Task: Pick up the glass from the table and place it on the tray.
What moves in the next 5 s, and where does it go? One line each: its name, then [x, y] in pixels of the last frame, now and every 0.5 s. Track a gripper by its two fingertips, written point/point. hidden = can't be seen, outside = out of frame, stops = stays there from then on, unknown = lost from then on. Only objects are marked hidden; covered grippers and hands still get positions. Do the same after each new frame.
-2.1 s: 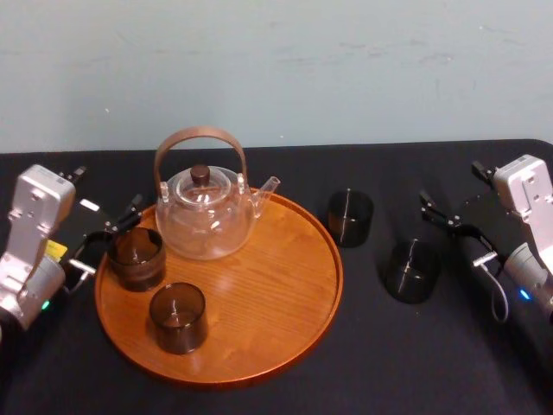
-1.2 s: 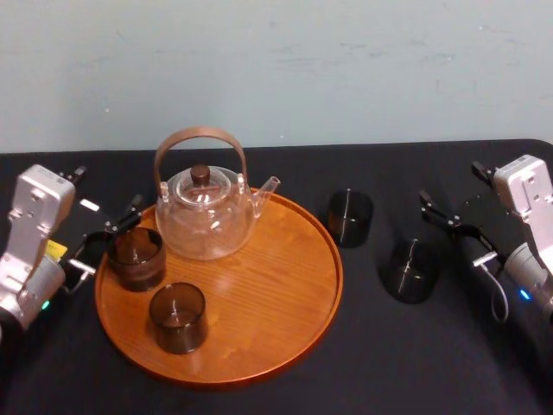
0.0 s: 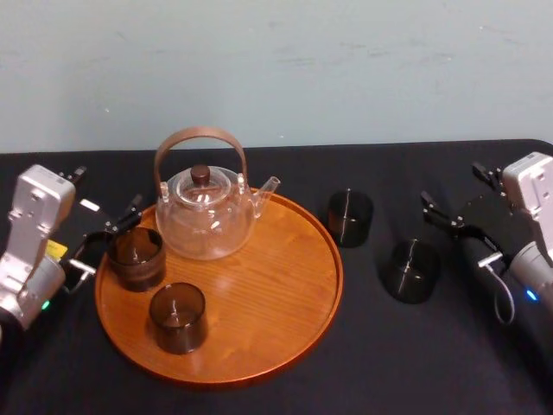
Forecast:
robot's right gripper: [426, 191]/[475, 166] [440, 201]/[488, 176] [450, 230]/[496, 203] [442, 261]/[485, 230] [433, 281]/[474, 249] [425, 286]/[465, 257] [415, 281]/[454, 253] [404, 277]/[441, 250] [397, 275]/[434, 250] [393, 269]/[430, 244] [394, 268]/[428, 244]

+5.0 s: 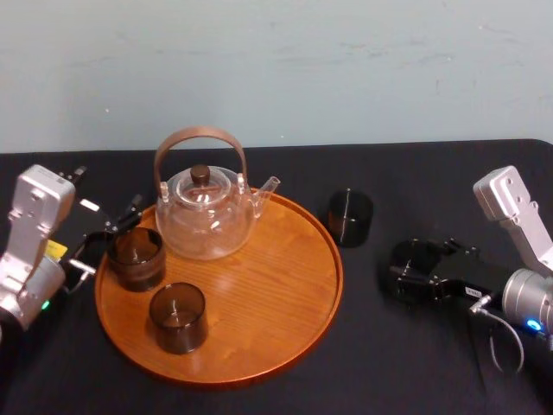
smoky glass cup: [412, 271] [412, 271] [410, 268] [397, 257] [361, 252] [315, 266] [288, 288] [281, 301] [281, 305] [281, 309] [281, 311]
robot's right gripper: [394, 268]/[428, 244] [394, 268]/[428, 245] [394, 267]/[428, 244] [381, 254]/[412, 227] [341, 249]/[368, 216] [291, 269]/[314, 230] [267, 296]/[287, 255] [262, 308]/[282, 268] [263, 313]/[283, 274] [264, 318]/[283, 279] [265, 321]/[285, 282]

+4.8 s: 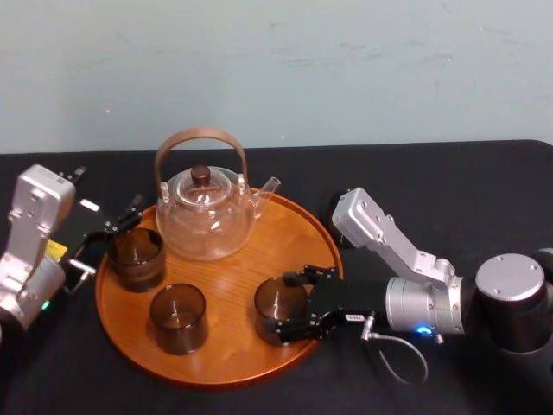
robot's right gripper: [265, 320]/[285, 281] [267, 325]/[288, 284] [266, 325]/[288, 282] [276, 328]/[296, 283] [317, 328]/[336, 281] [363, 279]/[392, 241] [375, 245]/[412, 218] [365, 230]/[403, 207] [355, 220]/[392, 199] [348, 215]/[384, 194] [339, 211]/[374, 189]

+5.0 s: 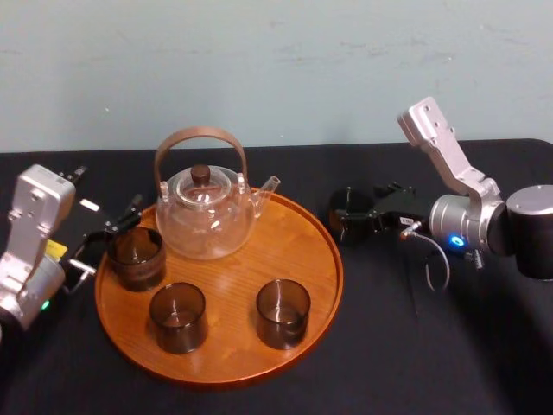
smoky glass cup: [350, 218] [350, 217] [349, 218] [348, 218] [349, 217] [349, 215] [349, 210] [335, 209] [313, 211] [298, 216] [295, 226]
robot's right gripper: [339, 211]/[374, 189] [332, 207]/[367, 185] [326, 213]/[361, 191] [330, 217]/[365, 196] [332, 217]/[364, 196] [332, 216]/[363, 196] [333, 215]/[364, 195] [328, 191]/[358, 168] [299, 201]/[328, 173] [276, 225]/[302, 195] [272, 238]/[297, 208]

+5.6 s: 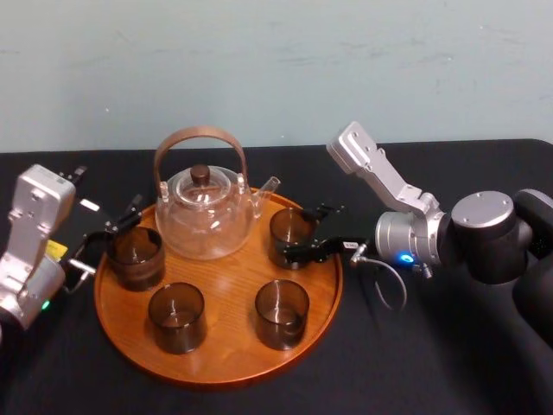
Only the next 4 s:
robot's right gripper: [277, 243]/[303, 214] [279, 245]/[304, 216] [278, 247]/[307, 216] [278, 246]/[307, 214] [305, 239]/[334, 207] [352, 234]/[384, 202] [379, 189]/[421, 164] [386, 185]/[431, 167] [382, 200]/[426, 182]

